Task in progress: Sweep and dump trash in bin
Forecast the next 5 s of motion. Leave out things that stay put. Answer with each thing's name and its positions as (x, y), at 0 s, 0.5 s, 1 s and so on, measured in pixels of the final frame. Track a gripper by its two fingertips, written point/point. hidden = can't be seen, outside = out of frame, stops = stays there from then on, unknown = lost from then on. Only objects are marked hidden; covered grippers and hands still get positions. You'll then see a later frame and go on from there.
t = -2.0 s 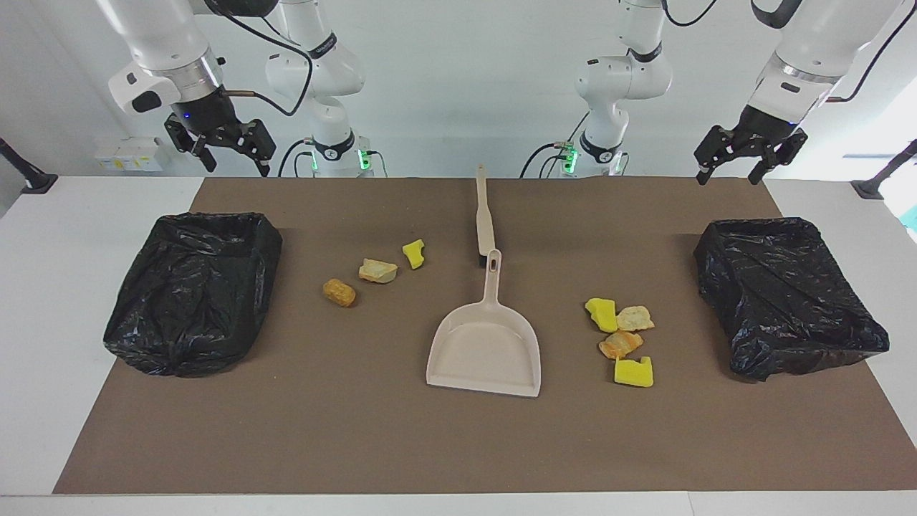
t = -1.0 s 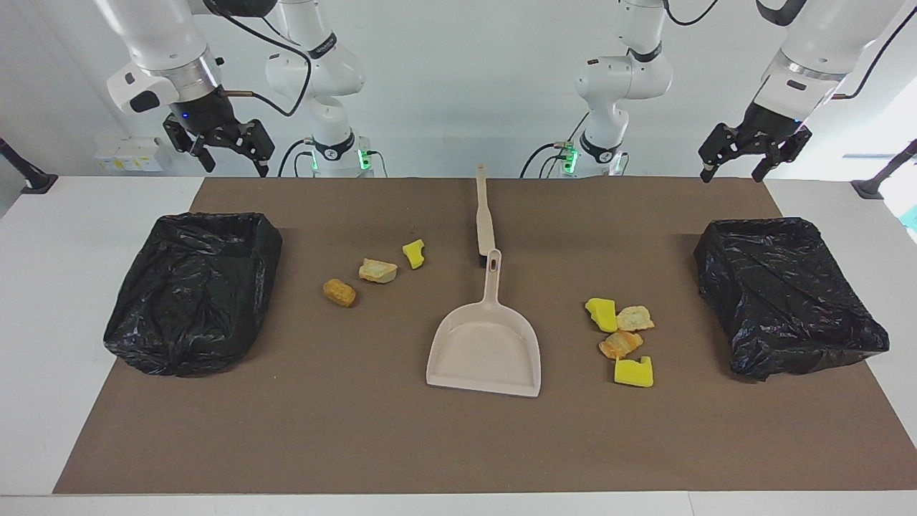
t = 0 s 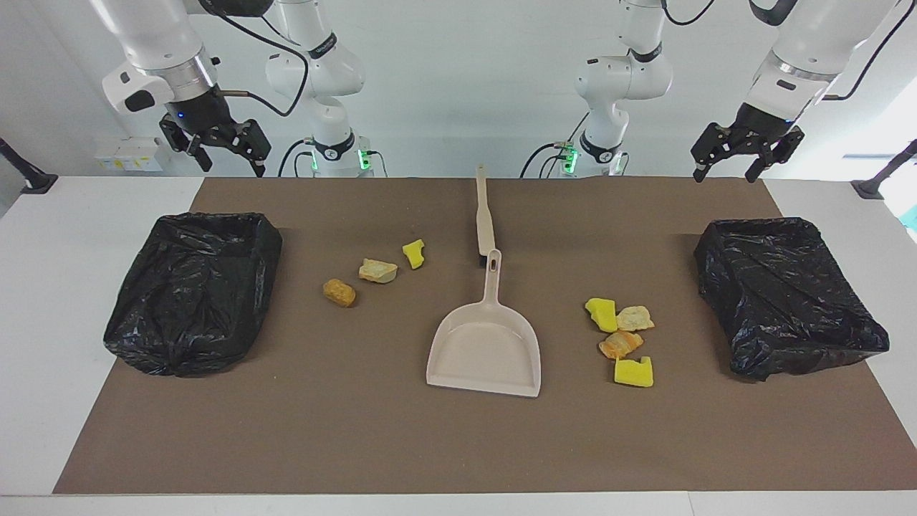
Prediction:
robot's left gripper: (701, 179)/(749, 178) (709, 179)/(756, 178) (718, 179)/(765, 177) (719, 179)/(765, 177) (717, 179)/(764, 177) (714, 185)/(762, 184) (701, 196)/(748, 196) (702, 196)/(749, 197) (702, 196)/(749, 197) (678, 196)/(725, 199) (599, 191)/(644, 195)
robot's right gripper: (210, 168)/(260, 174) (217, 169)/(266, 173) (271, 197)/(320, 200) (337, 238)/(384, 241) (405, 263)/(449, 268) (454, 269)/(495, 273) (472, 280)/(504, 283) (475, 285)/(501, 287) (483, 284)/(501, 285) (477, 285)/(491, 286) (424, 272)/(439, 270)

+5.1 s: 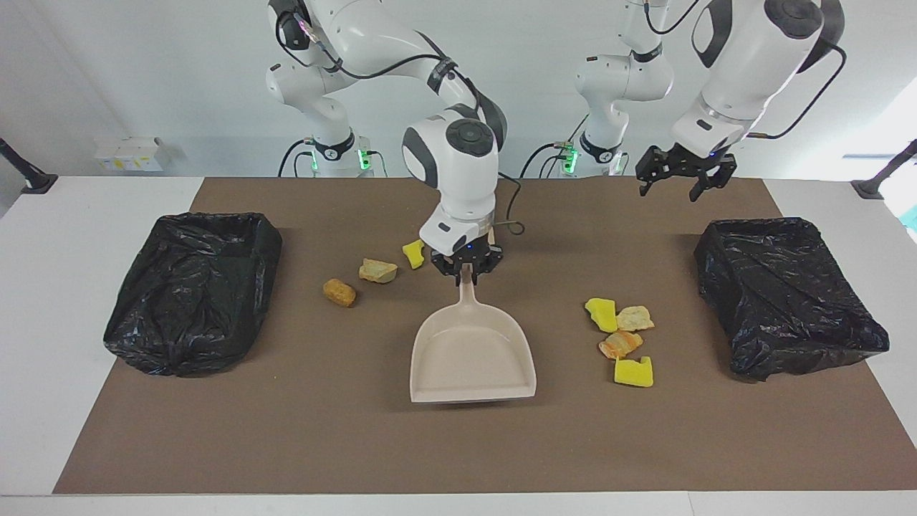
beige dustpan: (471, 348) (447, 330) (428, 335) (428, 335) (429, 335) (430, 335) (432, 335) (440, 331) (448, 324) (466, 314) (471, 305)
beige hand brush: (484, 221) (484, 221) (484, 221) (484, 221) (485, 222) (493, 225) (542, 236) (649, 261) (670, 291) (673, 304) (661, 306)
robot's left gripper: (586, 190)/(630, 195) (505, 191)/(545, 195) (469, 198)/(503, 200) (465, 193)/(498, 195) (478, 197)/(488, 198) (492, 199)/(502, 199) (566, 201)/(577, 201) (642, 226)/(653, 225) (652, 262)/(662, 260) (654, 274)/(664, 272) (645, 275)/(656, 274)
robot's right gripper: (419, 270)/(434, 268) (406, 269)/(419, 263) (376, 285)/(388, 277) (376, 286)/(387, 277) (377, 286)/(388, 278) (377, 286)/(389, 277) (378, 286)/(389, 277) (387, 283)/(397, 274) (394, 281)/(403, 272) (410, 276)/(419, 266) (419, 280)/(424, 269)

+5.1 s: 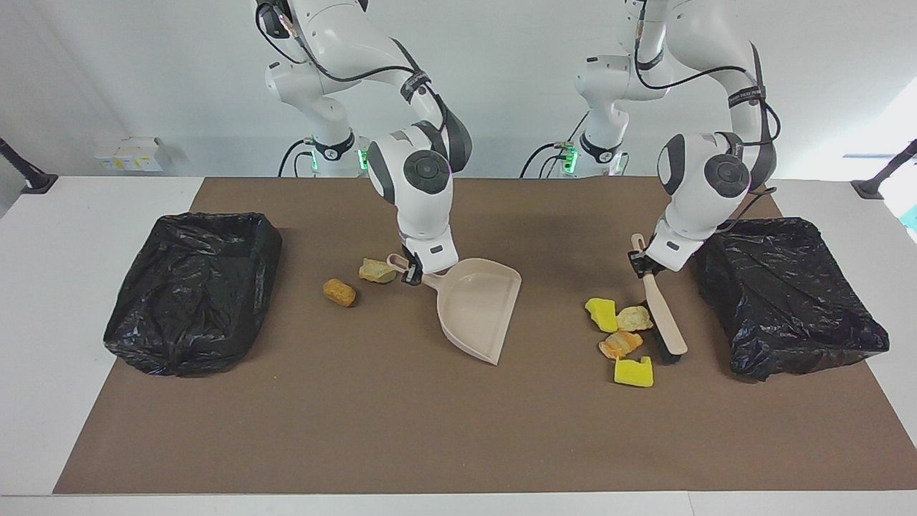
beige hand brush: (659, 307) (634, 312) (615, 308) (521, 276) (519, 268) (554, 292) (567, 315) (548, 320) (515, 284) (528, 274) (553, 248)
yellow and green sponge piece: (602, 314) (584, 311) (569, 304) (498, 267) stops
pale bread chunk: (635, 318) (607, 321) (587, 316) (496, 287) (488, 284) stops
orange striped pastry: (620, 344) (607, 350) (589, 346) (492, 316) (486, 315) (486, 315) (486, 315) (486, 315) (465, 300) stops
square yellow sponge piece: (633, 373) (626, 376) (608, 372) (519, 343) (517, 343) (517, 343) (517, 343) (517, 343) (489, 315) stops
robot's left gripper: (640, 276)/(651, 275) (613, 282)/(624, 281) (571, 272)/(582, 272) (512, 245)/(522, 246) (499, 235)/(508, 235) (541, 253)/(552, 254) (573, 296)/(584, 297) (548, 278)/(558, 281) (516, 247)/(526, 250) (513, 241)/(523, 240) (539, 210)/(550, 209)

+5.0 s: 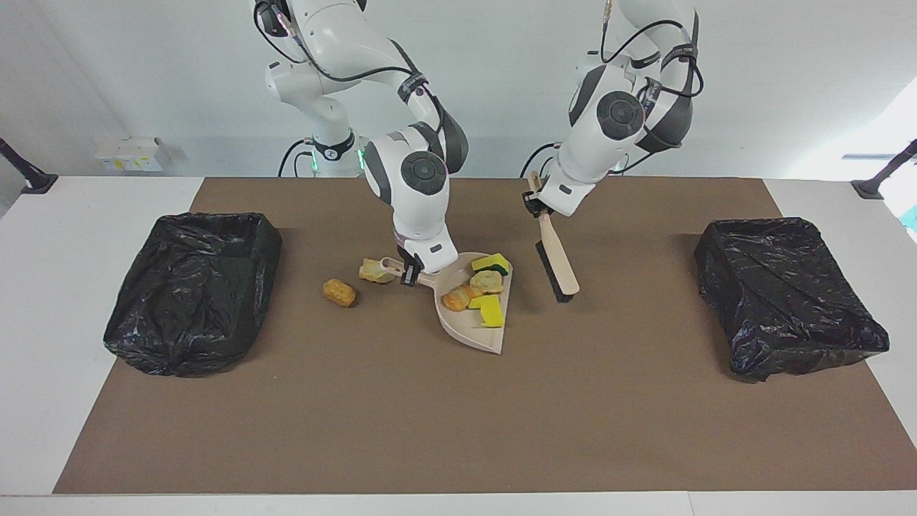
beige dustpan: (466, 298) (466, 298) (464, 297) (451, 289) (403, 281) (333, 270) (217, 257) (151, 252) (135, 247) (128, 248) (138, 249)
beige hand brush: (553, 248) (551, 230) (526, 215) (515, 218) (500, 225) (499, 226) stops
yellow and green sponge piece: (491, 265) (491, 265) (490, 264) (478, 254) (427, 242) (358, 230) (250, 219) (195, 217) (190, 221) (211, 237) (217, 238)
pale bread chunk: (486, 281) (486, 281) (485, 280) (473, 271) (424, 262) (357, 249) (247, 239) (189, 235) (192, 233) (230, 242) (232, 243)
orange striped pastry: (461, 298) (461, 298) (460, 297) (447, 289) (400, 284) (332, 275) (218, 263) (153, 256) (150, 254) (194, 261) (228, 252)
square yellow sponge piece: (487, 310) (487, 310) (486, 308) (476, 299) (432, 288) (365, 277) (250, 268) (185, 266) (179, 271) (194, 291) (190, 287)
robot's left gripper: (539, 210)/(550, 208) (536, 185)/(546, 185) (519, 184)/(529, 184) (508, 188)/(517, 189) (492, 198)/(502, 198) (489, 198)/(499, 198) (486, 205)/(496, 205) (480, 209)/(513, 209) (530, 234)/(566, 231) (598, 237)/(636, 237) (651, 227)/(692, 229)
robot's right gripper: (411, 282)/(415, 271) (412, 282)/(415, 271) (411, 281)/(415, 270) (398, 272)/(401, 261) (339, 277)/(341, 264) (255, 275)/(256, 262) (150, 259)/(153, 245) (64, 235)/(69, 222) (37, 216)/(45, 203) (50, 210)/(59, 197) (67, 217)/(72, 202)

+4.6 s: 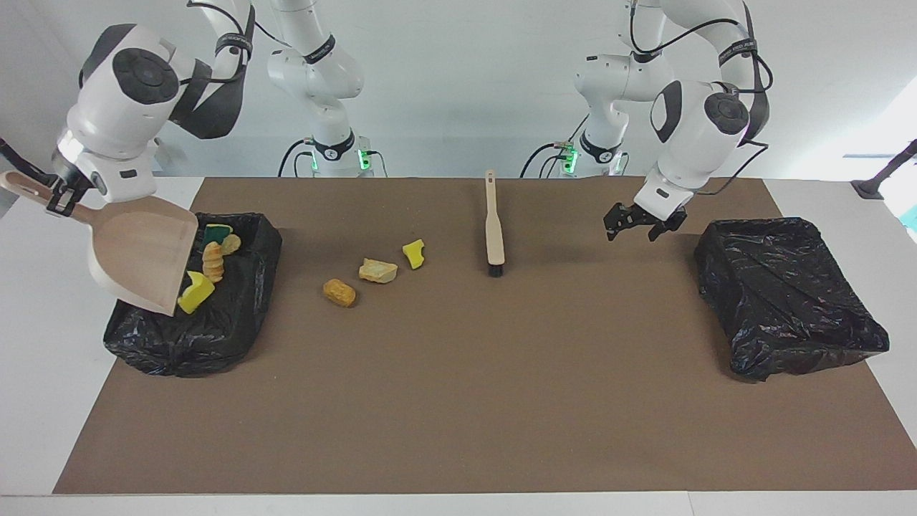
beige dustpan: (130, 248) (142, 249) (192, 279) (235, 297) (290, 306) (376, 328) (465, 362) (489, 380) stops
orange striped pastry: (213, 261) (234, 248) hidden hidden hidden (236, 247) stops
robot's left gripper: (611, 238)/(649, 239) (668, 216)/(710, 218) (691, 182)/(737, 185) (698, 180)/(746, 182) (700, 183)/(747, 185) (698, 185)/(744, 187) (697, 186)/(743, 188) (696, 187)/(742, 189) (695, 188)/(741, 189) (706, 201)/(753, 201) (701, 247)/(750, 250)
robot's right gripper: (53, 211)/(61, 197) (67, 216)/(72, 202) (109, 229)/(122, 219) (181, 235)/(197, 227) (291, 243)/(306, 239) (399, 266)/(413, 265) (467, 295)/(481, 295) (486, 319)/(501, 319) (475, 314)/(517, 314) (462, 276)/(504, 277) (466, 228)/(504, 226)

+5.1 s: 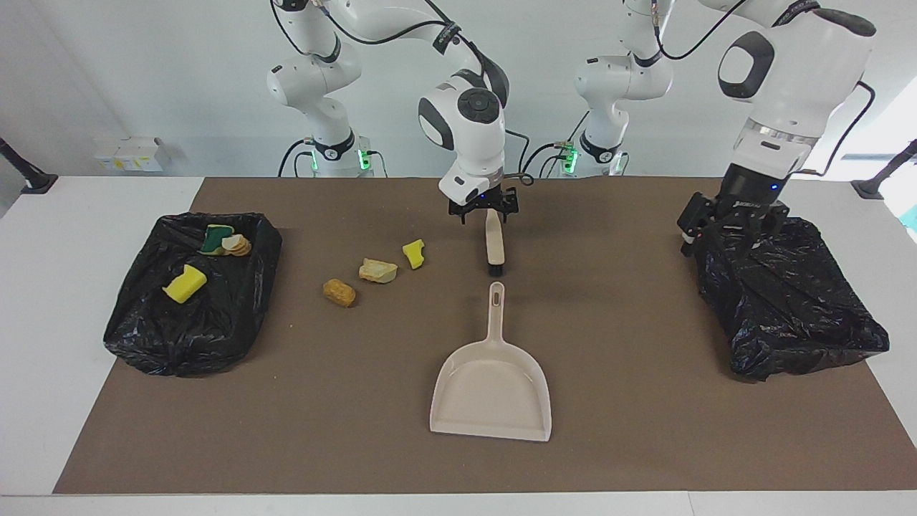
beige dustpan: (491, 383) (491, 383) (491, 383) (491, 383) (491, 383) (503, 391) (538, 362) (561, 317) (555, 281) (535, 276) (522, 274)
beige hand brush: (494, 231) (494, 231) (494, 231) (493, 229) (479, 226) (442, 232) (379, 250) (326, 260) (323, 258) (341, 257) (364, 257)
golden-brown nugget: (338, 292) (338, 292) (338, 292) (338, 292) (338, 292) (338, 292) (338, 292) (338, 292) (347, 292) (360, 292) (374, 295)
robot's left gripper: (689, 254)/(737, 257) (588, 302)/(635, 308) (508, 323)/(552, 328) (482, 313)/(523, 318) (484, 314)/(515, 317) (502, 320)/(516, 322) (560, 302)/(574, 307) (620, 256)/(631, 266) (608, 240)/(616, 250) (585, 238)/(591, 248) (572, 236)/(579, 246)
robot's right gripper: (465, 223)/(503, 222) (470, 201)/(504, 201) (472, 199)/(499, 199) (479, 200)/(493, 201) (478, 196)/(487, 197) (448, 197)/(459, 198) (395, 211)/(405, 214) (329, 224)/(340, 227) (321, 222)/(331, 221) (337, 225)/(347, 224) (368, 223)/(378, 224)

